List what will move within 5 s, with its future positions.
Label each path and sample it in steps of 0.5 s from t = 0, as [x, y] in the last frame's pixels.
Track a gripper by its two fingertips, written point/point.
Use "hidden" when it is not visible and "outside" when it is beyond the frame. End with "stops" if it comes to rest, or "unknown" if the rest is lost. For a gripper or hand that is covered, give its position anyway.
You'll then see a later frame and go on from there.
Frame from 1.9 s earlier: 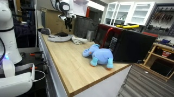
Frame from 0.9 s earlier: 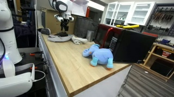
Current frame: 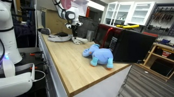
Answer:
off-white crumpled towel: [79, 41] [80, 41] [82, 41] [84, 41] [86, 41] stops
gripper: [75, 39]/[74, 37] [76, 40]/[75, 40] [78, 40]/[78, 40] [83, 39]/[83, 39] [83, 33]/[81, 31] [72, 29]/[70, 26] [62, 31]/[59, 28] [57, 34]/[53, 30] [54, 36]/[49, 32] [53, 37]/[50, 33] [55, 38]/[51, 34]

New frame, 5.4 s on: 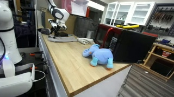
gripper: [54, 38]/[51, 34] [53, 37]/[50, 33] [51, 36]/[50, 34] [51, 35]/[51, 35] [53, 36]/[53, 36] [60, 36]/[60, 35] [55, 36]/[53, 33] [51, 36]/[48, 31] [50, 36]/[48, 31] [52, 37]/[49, 33] [53, 38]/[51, 35]

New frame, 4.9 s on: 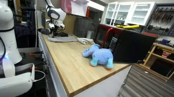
gripper: [53, 38]/[51, 34] [52, 37]/[51, 36] [53, 36]/[52, 36] [57, 34]/[57, 34] [63, 32]/[62, 32] [66, 34]/[66, 33] [61, 30]/[61, 30] [56, 28]/[55, 28] [57, 29]/[55, 27] [58, 30]/[55, 26] [54, 35]/[51, 30]

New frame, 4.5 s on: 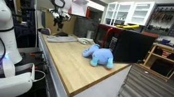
gripper: [58, 31]/[54, 26] [54, 35]/[51, 31] [52, 38]/[50, 34] [51, 38]/[49, 34] [50, 38]/[49, 33] [53, 38]/[50, 33] [52, 39]/[50, 34] [52, 39]/[50, 34] [51, 39]/[49, 34] [50, 37]/[47, 33] [49, 37]/[47, 33]

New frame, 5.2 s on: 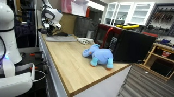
grey cloth: [61, 39] [61, 39] [61, 38] [61, 38] [62, 39] [62, 40] [63, 41] [64, 43] [65, 44] [66, 45] [66, 45]
gripper: [48, 36]/[47, 34] [48, 35]/[48, 34] [55, 35]/[55, 34] [63, 35]/[63, 35] [69, 36]/[68, 36] [71, 39]/[70, 38] [71, 42]/[71, 42] [71, 47]/[71, 47] [73, 47]/[74, 46] [76, 38]/[77, 34] [69, 30]/[67, 27]

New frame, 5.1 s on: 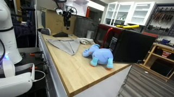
gripper: [68, 30]/[65, 26] [67, 30]/[63, 27] [69, 33]/[65, 30] [72, 35]/[69, 32] [72, 36]/[68, 33] [72, 37]/[69, 35] [72, 40]/[70, 38] [71, 39]/[71, 38] [73, 39]/[72, 39] [73, 40]/[73, 40] [70, 38]/[70, 38]

